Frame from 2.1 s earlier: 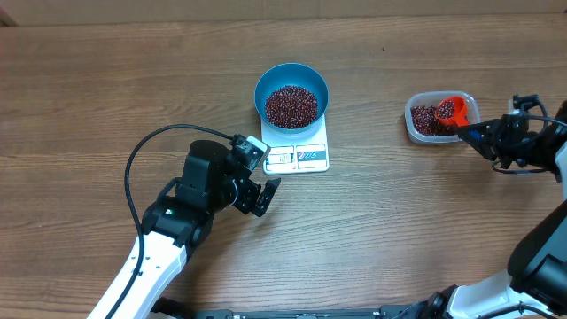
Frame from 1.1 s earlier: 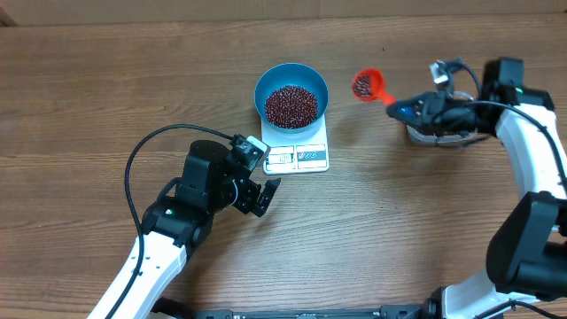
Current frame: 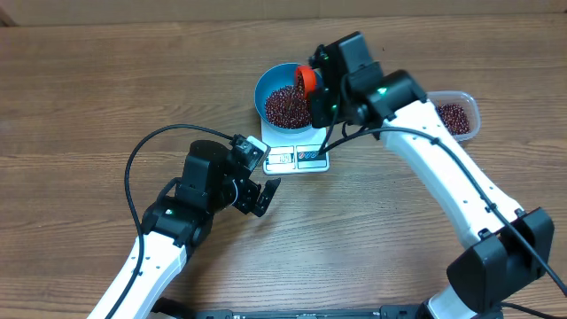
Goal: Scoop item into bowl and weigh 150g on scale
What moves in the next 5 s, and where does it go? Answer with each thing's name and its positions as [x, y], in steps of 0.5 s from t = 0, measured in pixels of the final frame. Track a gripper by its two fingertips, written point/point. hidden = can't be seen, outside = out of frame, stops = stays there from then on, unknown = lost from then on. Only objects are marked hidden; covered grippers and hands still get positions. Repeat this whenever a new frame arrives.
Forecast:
orange measuring scoop: [307, 82] [320, 71] [334, 60] [405, 51] [458, 75] [461, 100] [449, 112] [440, 116] [431, 118] [430, 115] [441, 111]
robot's right gripper: [316, 107]/[316, 107] [317, 106]/[317, 106] [317, 102]/[317, 102] [420, 77]/[420, 77] [473, 107]/[473, 107] [457, 123]/[457, 123] [448, 131]/[448, 131] [441, 130]/[441, 130] [426, 134]/[426, 134] [428, 131]/[428, 131] [447, 129]/[447, 129]

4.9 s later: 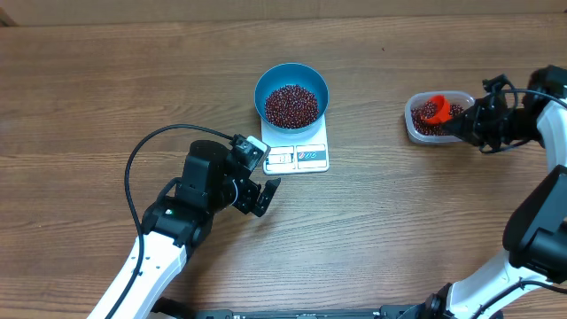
orange measuring scoop: [439, 111] [452, 112] [434, 96] [369, 78] [321, 82] [309, 87] hidden hidden [394, 35] [454, 58] [451, 92]
robot's right gripper: [444, 128]/[444, 128] [460, 131]/[460, 131] [441, 119]/[441, 119] [386, 102]/[386, 102] [338, 102]/[338, 102] [321, 111]/[321, 111] [318, 108]/[318, 108] [316, 105]/[316, 105] [373, 74]/[373, 74] [464, 83]/[464, 83] [445, 126]/[445, 126]

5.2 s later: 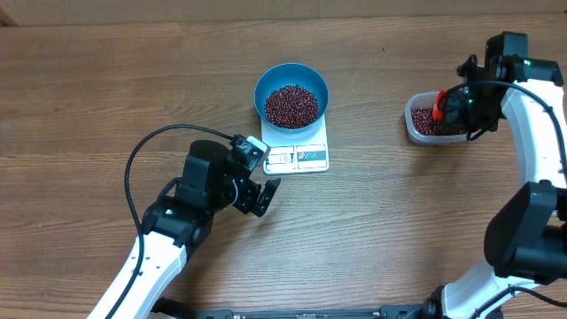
orange measuring scoop: [442, 106] [437, 116] [435, 116] [432, 116] [428, 116] [433, 113] [441, 110] [403, 100] [354, 88] [314, 78] [310, 78]
robot's right gripper: [445, 123]/[445, 123] [439, 134]/[439, 134] [437, 132]/[437, 132] [435, 136]/[435, 136] [423, 134]/[423, 134] [441, 130]/[441, 130] [453, 131]/[453, 131] [421, 112]/[421, 112] [354, 102]/[354, 102] [328, 103]/[328, 103] [318, 107]/[318, 107]

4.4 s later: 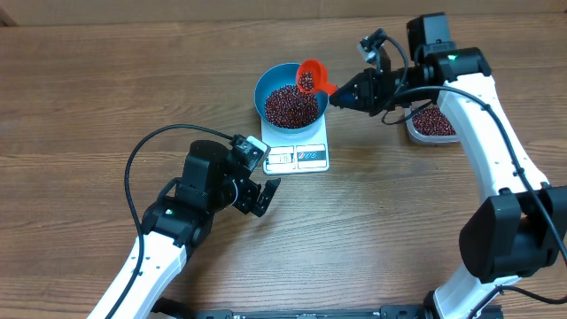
orange measuring scoop: [315, 78] [310, 78] [306, 78] [304, 78] [304, 80] [304, 81] [308, 79] [326, 73] [405, 62] [450, 96] hidden
robot's right gripper: [333, 102]/[333, 102] [318, 107]/[318, 107] [313, 105]/[313, 105] [320, 103]/[320, 103] [318, 106]/[318, 106] [318, 107]/[318, 107] [316, 108]/[316, 108] [328, 99]/[328, 99] [422, 90]/[422, 90] [464, 118]/[464, 118] [459, 122]/[459, 122]

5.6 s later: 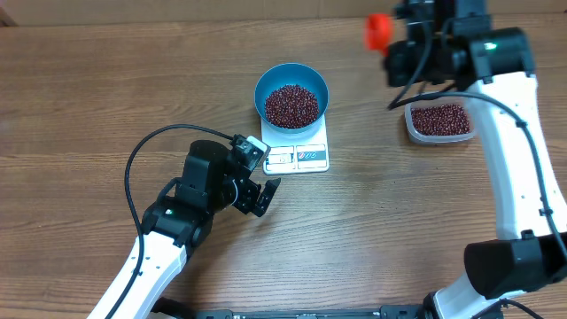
orange measuring scoop: [380, 35] [317, 73] [304, 84] [303, 88] [297, 95] [287, 105] [304, 95] [304, 89] [307, 82] stops
robot's right gripper: [383, 66]/[383, 66] [323, 97]/[323, 97] [322, 110]/[322, 110] [321, 109]/[321, 109] [313, 117]/[313, 117] [306, 123]/[306, 123] [322, 111]/[322, 111] [325, 106]/[325, 106] [329, 102]/[329, 102] [334, 103]/[334, 103] [343, 98]/[343, 98]

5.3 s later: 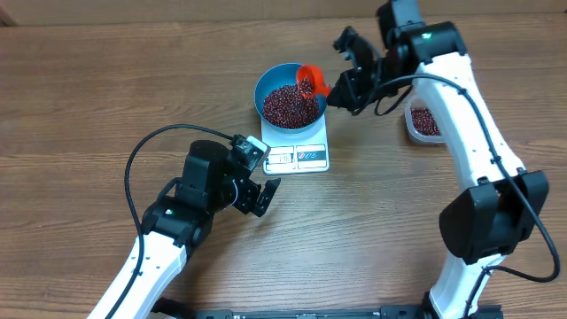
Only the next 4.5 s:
orange measuring scoop: [312, 82] [310, 86] [313, 84] [314, 83] [314, 83] [315, 82] [311, 85] [314, 80] [316, 77] [332, 72]
robot's right gripper: [332, 101]/[332, 101] [324, 109]/[324, 109] [332, 103]/[332, 103] [331, 102]/[331, 102] [323, 109]/[323, 109] [329, 107]/[329, 107] [325, 108]/[325, 108] [337, 98]/[337, 98] [336, 97]/[336, 97] [343, 94]/[343, 94]

